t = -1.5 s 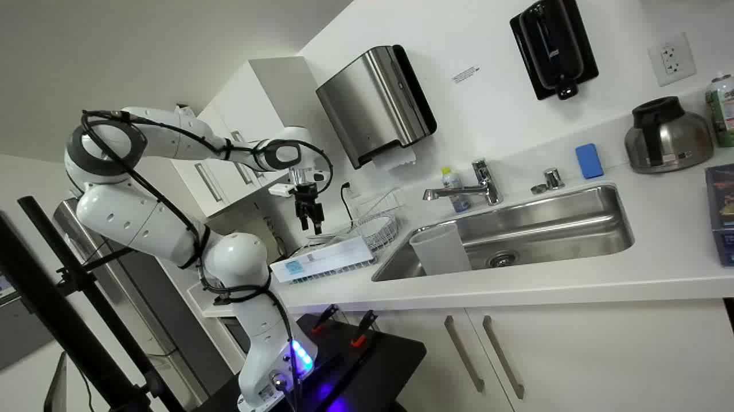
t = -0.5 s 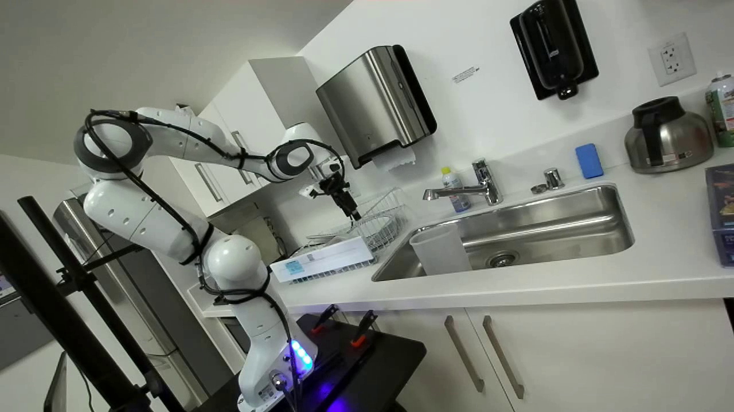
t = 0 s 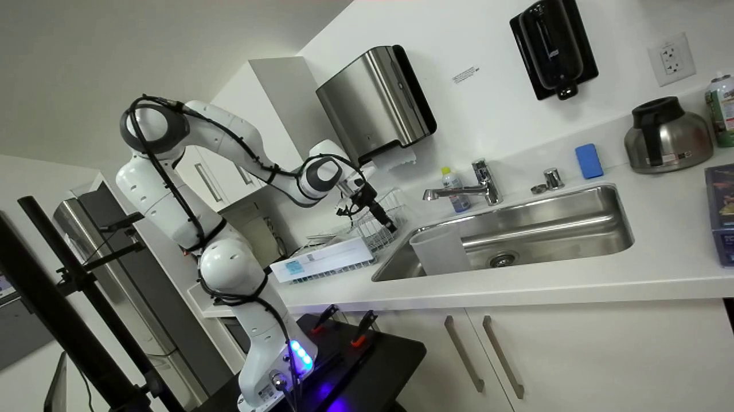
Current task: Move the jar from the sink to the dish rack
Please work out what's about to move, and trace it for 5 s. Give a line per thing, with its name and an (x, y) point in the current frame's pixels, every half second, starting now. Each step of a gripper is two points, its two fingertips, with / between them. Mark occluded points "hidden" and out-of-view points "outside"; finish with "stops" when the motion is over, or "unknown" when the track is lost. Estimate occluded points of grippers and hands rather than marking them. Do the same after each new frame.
translucent plastic jar: (443, 255) (443, 255) (443, 255) (443, 255) (443, 255) (443, 255) (443, 255) (445, 254) (449, 249) (447, 232) (437, 212)
gripper: (395, 229)/(390, 224) (410, 235)/(411, 227) (412, 239)/(413, 230) (418, 243)/(420, 234) (424, 243)/(426, 234) (427, 248)/(429, 239) (430, 252)/(431, 247) (431, 249)/(431, 248) (435, 242)/(435, 242) (429, 229)/(430, 228) (418, 205)/(418, 204)

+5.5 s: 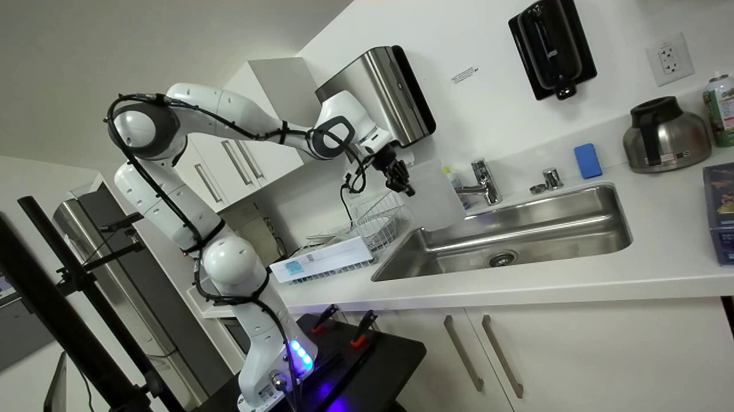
translucent plastic jar: (432, 196) (419, 192) (383, 180) (357, 173) (345, 174) (332, 177) (319, 192) (322, 209) (325, 215) (326, 225) (326, 232)
gripper: (413, 194)/(413, 193) (409, 193)/(409, 192) (370, 179)/(370, 178) (338, 160)/(339, 159) (333, 163)/(333, 162) (327, 173)/(327, 172) (315, 191)/(316, 190) (320, 206)/(320, 206) (322, 209)/(322, 208) (324, 223)/(324, 222) (324, 224)/(326, 219)

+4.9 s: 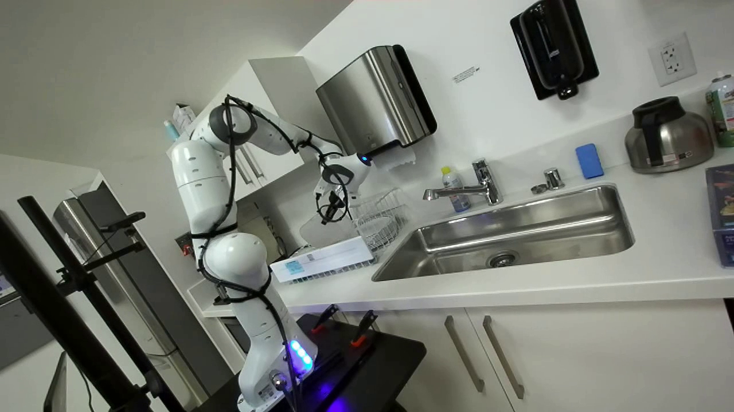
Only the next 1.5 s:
gripper: (324, 224)/(325, 221) (324, 217)/(327, 208) (322, 201)/(327, 189) (322, 196)/(326, 186)

